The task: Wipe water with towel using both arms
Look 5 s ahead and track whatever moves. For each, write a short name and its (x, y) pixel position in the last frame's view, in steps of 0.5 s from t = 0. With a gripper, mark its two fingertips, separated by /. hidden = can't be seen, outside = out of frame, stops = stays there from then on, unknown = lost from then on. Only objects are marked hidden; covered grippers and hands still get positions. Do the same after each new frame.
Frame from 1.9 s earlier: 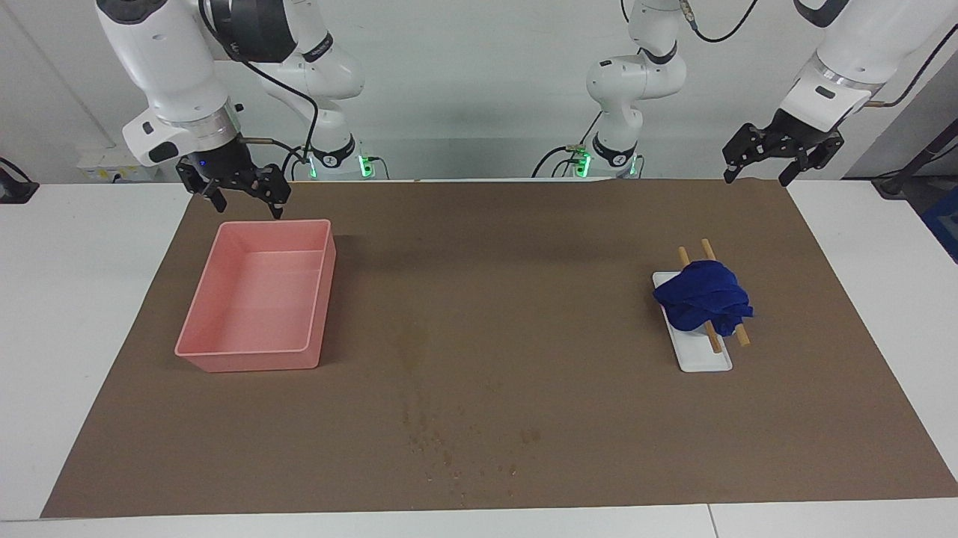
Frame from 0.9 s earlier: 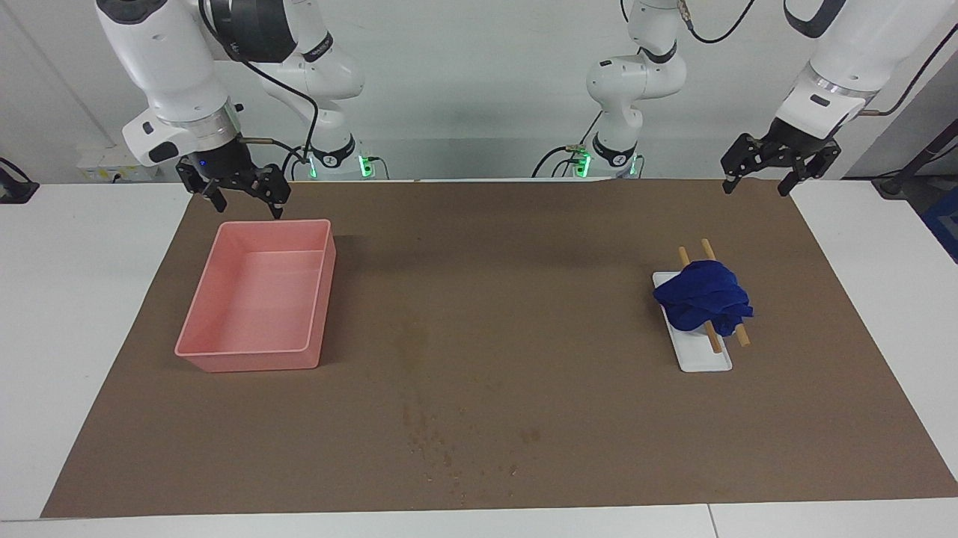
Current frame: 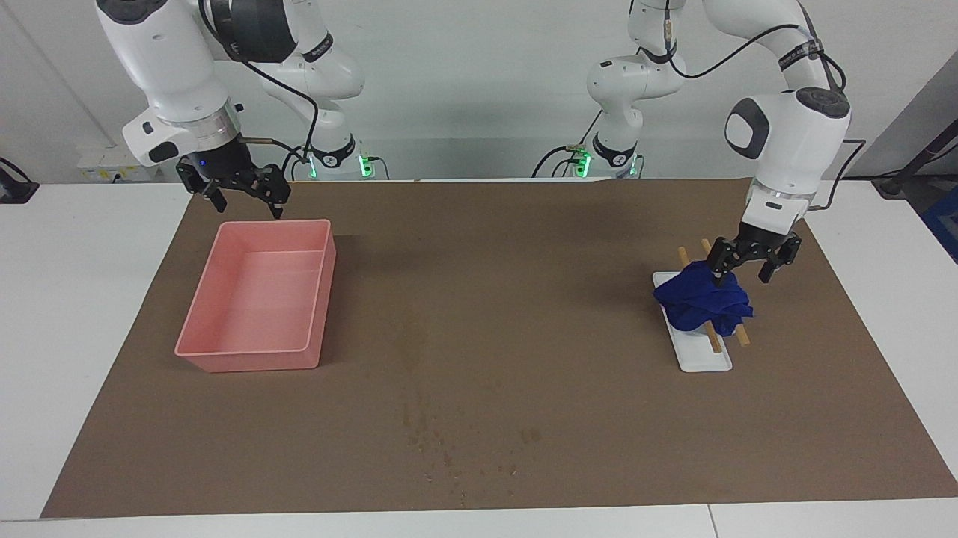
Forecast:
blue towel: (704, 296) (704, 296) (704, 296) (705, 297) (711, 281) (682, 257) (651, 256) (636, 273) (631, 282) (620, 279) (609, 277)
robot's left gripper: (719, 290)/(762, 284) (719, 303)/(754, 296) (724, 303)/(746, 298) (734, 298)/(740, 297) (737, 285)/(743, 284) (709, 244)/(713, 240) (666, 238)/(664, 233) (664, 256)/(659, 250) (660, 258)/(654, 252) (648, 256)/(642, 250) (637, 254)/(632, 247)
robot's right gripper: (225, 208)/(277, 214) (225, 208)/(277, 214) (225, 208)/(277, 214) (225, 208)/(277, 214) (225, 208)/(277, 214) (225, 208)/(277, 214) (225, 208)/(277, 214) (225, 208)/(277, 214) (225, 208)/(277, 214) (244, 207)/(293, 214) (354, 195)/(381, 215)

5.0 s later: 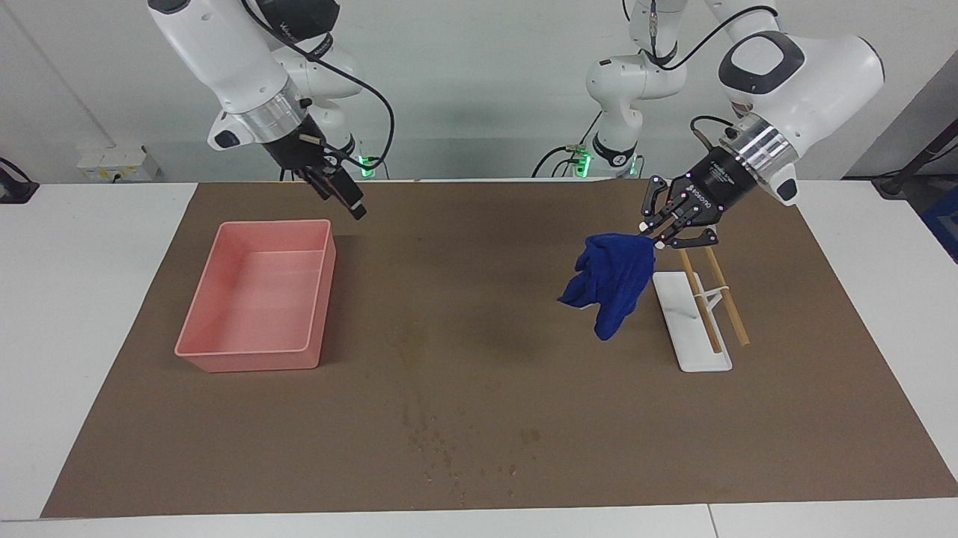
blue towel: (611, 278) (560, 260) (513, 239) (510, 241) (505, 241) (466, 277) (430, 326) (409, 351) (406, 343) (407, 322) (398, 297)
robot's left gripper: (638, 254)/(632, 248) (590, 238)/(585, 231) (531, 212)/(527, 206) (528, 214)/(524, 207) (534, 215)/(524, 198) (592, 236)/(562, 200) (633, 252)/(632, 230) (644, 231)/(684, 223) (687, 183)/(740, 185) (690, 195)/(742, 197) (697, 197)/(748, 198)
robot's right gripper: (350, 196)/(377, 215) (442, 211)/(455, 235) (511, 227)/(523, 255) (521, 228)/(530, 247) (517, 239)/(520, 245) (472, 276)/(475, 282) (434, 342)/(438, 346) (415, 344)/(420, 347) (416, 330)/(421, 333) (413, 300)/(418, 304) (401, 279)/(406, 283)

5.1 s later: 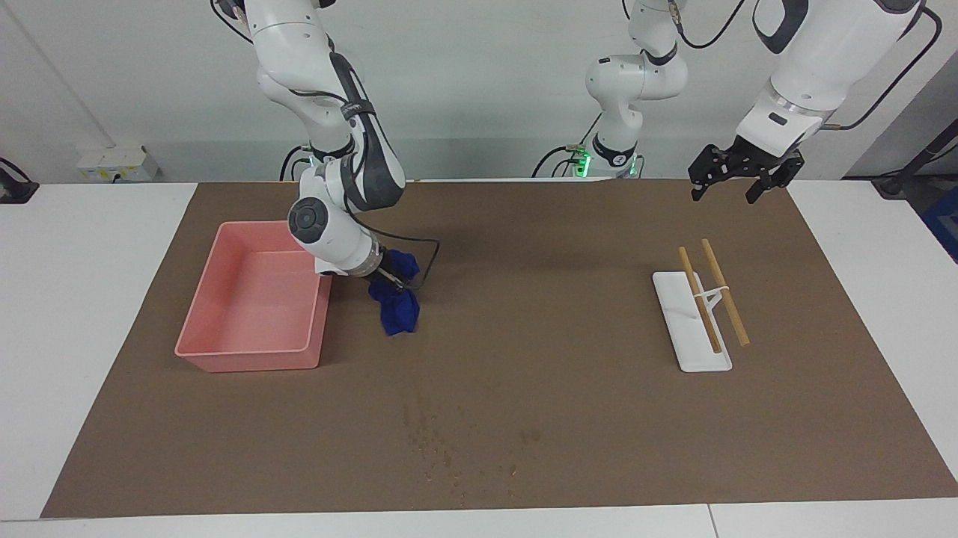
blue towel: (395, 293) (371, 297) (325, 258) (279, 251) (273, 284) (285, 290) stops
robot's right gripper: (398, 279)/(403, 284) (376, 285)/(381, 289) (353, 231)/(358, 235) (272, 243)/(278, 246) (274, 275)/(282, 277) (257, 262)/(294, 268) (217, 221)/(268, 226) (231, 200)/(287, 203) (231, 197)/(287, 200) (225, 188)/(281, 192) (223, 189)/(277, 193)

